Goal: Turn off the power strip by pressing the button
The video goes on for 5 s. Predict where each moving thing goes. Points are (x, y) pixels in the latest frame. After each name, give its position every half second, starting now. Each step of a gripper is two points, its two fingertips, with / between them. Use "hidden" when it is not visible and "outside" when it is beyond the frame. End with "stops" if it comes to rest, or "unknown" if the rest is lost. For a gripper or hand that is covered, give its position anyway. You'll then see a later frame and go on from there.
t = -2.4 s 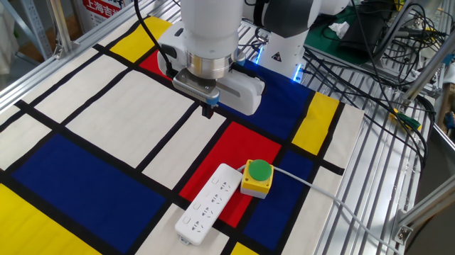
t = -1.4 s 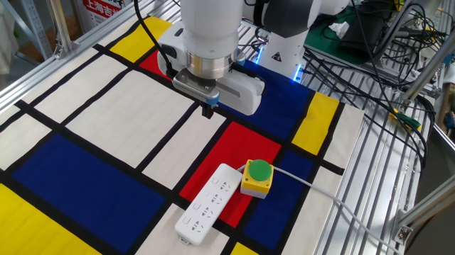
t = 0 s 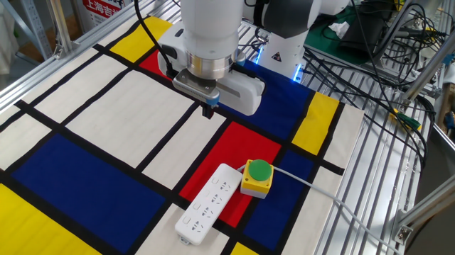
gripper: (207, 116)/(207, 116) (207, 117)/(207, 117) (207, 117)/(207, 117) (207, 117)/(207, 117) (205, 117)/(205, 117) (201, 123)/(201, 123) (204, 134)/(204, 134) (202, 140)/(202, 140) stops

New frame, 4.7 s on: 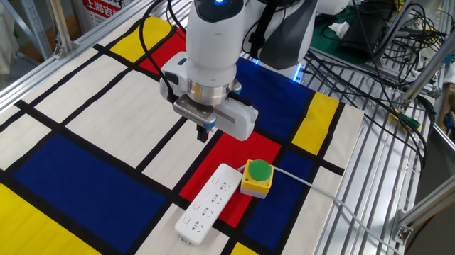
gripper: (202, 140)/(202, 140) (202, 139)/(202, 139) (202, 139)/(202, 139) (201, 153)/(201, 153) (195, 166)/(195, 166) (194, 174)/(194, 174) (195, 180)/(195, 180) (196, 185)/(196, 185) stops

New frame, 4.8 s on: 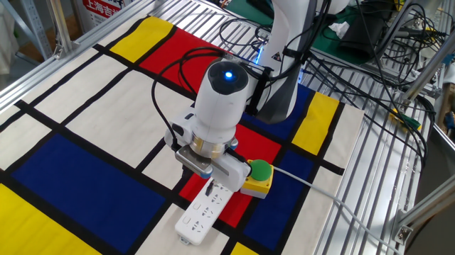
gripper: (196, 185)/(196, 185) (194, 183)/(199, 187) (184, 178)/(210, 198) (188, 174)/(213, 193) (184, 170)/(209, 190) (182, 171)/(207, 190) (182, 172)/(206, 190) stops

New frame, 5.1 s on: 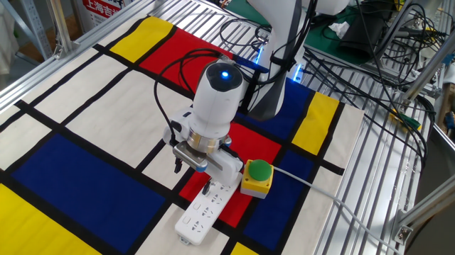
gripper: (179, 174)/(204, 192) (179, 174)/(203, 193) (178, 175)/(203, 193) (178, 175)/(203, 193) (177, 176)/(202, 194) (179, 176)/(203, 194) (183, 171)/(208, 190) (182, 166)/(208, 186) (179, 161)/(206, 181) (178, 150)/(206, 170) (178, 136)/(208, 156)

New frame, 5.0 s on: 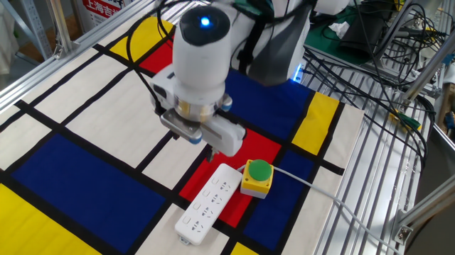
gripper: (178, 139)/(208, 158) (178, 126)/(209, 145) (185, 116)/(216, 135) (186, 111)/(217, 129) (187, 106)/(218, 124) (186, 102)/(217, 119) (184, 100)/(214, 117) (184, 99)/(214, 116) (182, 95)/(213, 113) stops

